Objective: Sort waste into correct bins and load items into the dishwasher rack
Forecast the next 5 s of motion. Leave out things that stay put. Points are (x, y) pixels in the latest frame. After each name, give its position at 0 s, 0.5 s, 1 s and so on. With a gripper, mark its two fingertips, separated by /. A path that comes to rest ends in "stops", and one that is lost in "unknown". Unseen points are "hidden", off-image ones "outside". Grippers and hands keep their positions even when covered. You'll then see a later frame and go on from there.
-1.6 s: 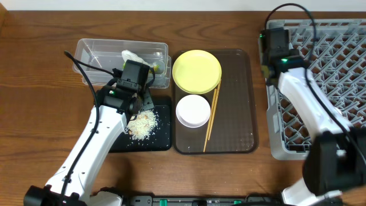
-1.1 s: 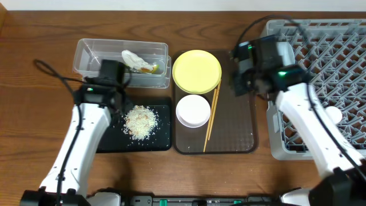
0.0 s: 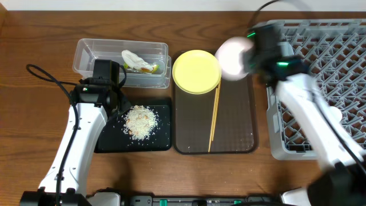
pale pink bowl: (234, 58) (292, 48) (349, 38) (333, 45) (318, 52) (312, 55) (311, 56) hidden hidden hidden (311, 56)
yellow plate: (197, 72) (197, 72) (197, 72) (197, 72) (197, 72) (197, 72) (197, 72) (226, 66) (262, 60) (297, 67) (312, 85)
robot's right gripper: (262, 51)/(262, 51) (348, 25)/(348, 25) (358, 40)/(358, 40) (340, 44)/(346, 44) (311, 46)/(323, 45) (238, 54)/(253, 52) (220, 69)/(231, 70) (218, 69)/(218, 69) (272, 38)/(272, 38) (344, 63)/(344, 63) (345, 68)/(345, 68)

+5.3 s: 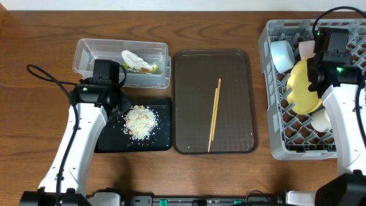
wooden chopstick: (216, 110) (216, 110) (216, 110) (216, 110) (217, 110) (217, 110) (217, 110) (217, 110) (215, 111) (215, 111) (223, 108)
wooden chopstick: (213, 120) (213, 120) (213, 120) (213, 120) (213, 120) (213, 120) (213, 120) (212, 120) (202, 119) (199, 118) (197, 118)
robot's right gripper: (328, 65)/(343, 64) (276, 56)/(297, 53) (224, 98)/(235, 97) (216, 105)/(227, 105) (215, 106)/(226, 106) (216, 108)/(227, 108) (220, 99)/(232, 99) (221, 106)/(232, 106) (220, 105)/(232, 105) (216, 102)/(229, 102) (217, 105)/(226, 105)

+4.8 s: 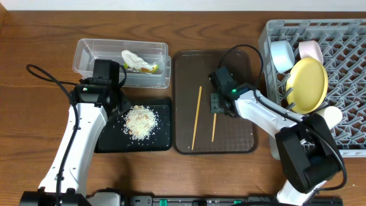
wooden chopstick: (216, 111) (235, 104) (255, 97) hidden hidden hidden hidden hidden hidden hidden hidden
wooden chopstick: (197, 118) (197, 118) (197, 118) (197, 118) (197, 118) (197, 118) (201, 118) (206, 118) (259, 100) (282, 104) (281, 111)
robot's left gripper: (106, 115)/(120, 105) (106, 115)/(120, 105) (106, 115)/(120, 105) (106, 115)/(120, 105) (106, 115)/(120, 105) (105, 115)/(120, 105) (106, 115)/(120, 105) (106, 115)/(120, 105) (106, 115)/(120, 105) (103, 117)/(123, 103) (112, 107)/(133, 98)
robot's right gripper: (216, 104)/(227, 104) (223, 107)/(223, 107) (250, 94)/(250, 94) (287, 95)/(287, 95) (281, 84)/(289, 84) (223, 85)/(232, 84) (193, 110)/(200, 108) (206, 111)/(206, 111) (262, 84)/(262, 84) (287, 91)/(288, 91) (275, 75)/(290, 75)

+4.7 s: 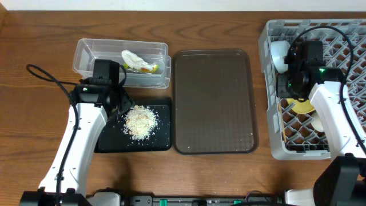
robot's left gripper: (103, 117)/(123, 103) (118, 97)/(140, 91) (116, 122)/(141, 118) (112, 120)/(143, 122) (110, 122)/(142, 125) (110, 122)/(142, 125) (110, 122)/(142, 125) (110, 122)/(142, 125) (110, 122)/(142, 125) (110, 122)/(142, 125) (107, 119)/(139, 122)
robot's right gripper: (283, 89)/(290, 89) (265, 62)/(284, 61) (265, 93)/(294, 96) (277, 106)/(310, 107) (276, 137)/(310, 139) (276, 144)/(309, 146) (275, 122)/(310, 121) (269, 114)/(302, 113) (266, 118)/(297, 116) stops

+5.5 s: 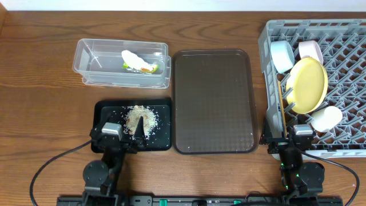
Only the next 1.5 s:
robot's left gripper: (110, 114)/(140, 117) (103, 118)/(132, 117) stops

